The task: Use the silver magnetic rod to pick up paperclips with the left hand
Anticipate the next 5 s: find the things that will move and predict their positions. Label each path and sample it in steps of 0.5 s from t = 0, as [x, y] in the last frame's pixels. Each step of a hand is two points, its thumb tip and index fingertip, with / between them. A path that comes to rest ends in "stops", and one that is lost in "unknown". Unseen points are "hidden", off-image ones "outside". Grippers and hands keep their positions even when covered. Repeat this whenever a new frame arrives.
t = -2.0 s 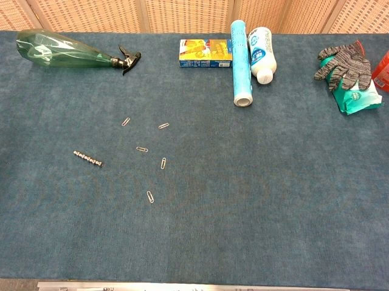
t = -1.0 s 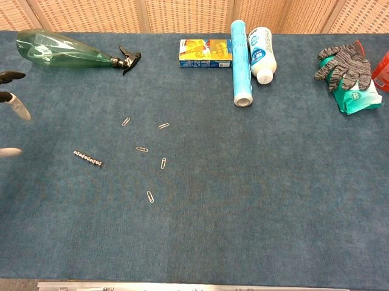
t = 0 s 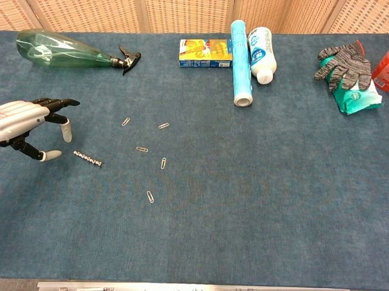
silver beaded magnetic rod: [89, 159] [89, 159] [89, 159] [89, 159] [89, 159] [89, 159] [89, 159] [88, 159] [86, 157] [83, 152] [83, 149]
left robot hand: [61, 153]/[69, 141] [70, 157]/[77, 145] [74, 159]/[80, 150] [78, 159]/[84, 150] [80, 160]/[85, 151] [81, 161]/[86, 153] [82, 162]/[86, 153] [83, 162]/[84, 155] [82, 160]/[81, 153] [78, 154]/[77, 147] [78, 150]/[77, 144]

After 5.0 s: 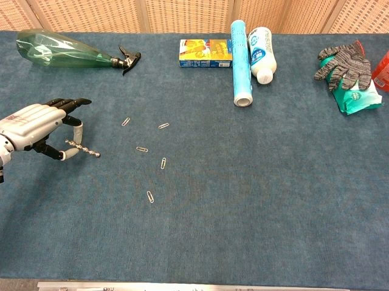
silver beaded magnetic rod: [83, 149] [84, 147] [85, 147] [86, 146] [88, 145] [91, 144] [101, 143] [115, 145] [125, 145] [130, 143] [127, 131]
silver paperclip: [142, 149] [142, 149] [142, 149] [142, 149] [142, 149] [142, 149] [142, 149] [142, 149] [142, 149] [142, 148] [139, 137]
left robot hand: [78, 150]/[77, 144] [80, 149]/[79, 143] [81, 147]/[80, 142] [83, 147]/[81, 142] [86, 146]/[82, 141] [90, 145]/[87, 140] [100, 145]/[96, 140] [114, 147]/[110, 141] [124, 147]/[120, 142] [129, 145]/[126, 140] [127, 133]/[123, 128]

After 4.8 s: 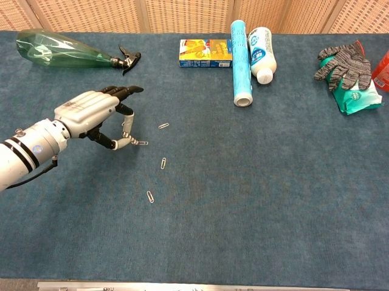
silver beaded magnetic rod: [130, 138] [122, 121] [126, 120] [123, 119] [129, 122] [144, 122] [150, 121] [147, 118] [109, 112] [73, 122] [61, 133]
silver paperclip: [142, 143] [134, 127] [137, 125] [134, 124] [140, 127] [155, 127] [160, 126] [158, 123] [122, 116] [87, 127] [81, 139]
silver paperclip: [126, 122] [126, 122] [126, 122] [128, 121] [134, 124] [148, 125] [153, 124] [150, 121] [114, 115] [80, 125] [78, 137]
silver paperclip: [163, 126] [163, 126] [163, 126] [163, 126] [163, 126] [163, 126] [163, 126] [156, 123] [120, 117] [85, 127] [80, 139]
left robot hand: [130, 140]/[126, 135] [122, 122]/[118, 117] [126, 121]/[122, 116] [125, 119]/[120, 115] [130, 122]/[125, 117] [145, 123]/[141, 118] [151, 122]/[147, 116] [148, 119]/[144, 113] [110, 113]/[105, 108] [73, 121]/[70, 115] [60, 127]/[64, 116]

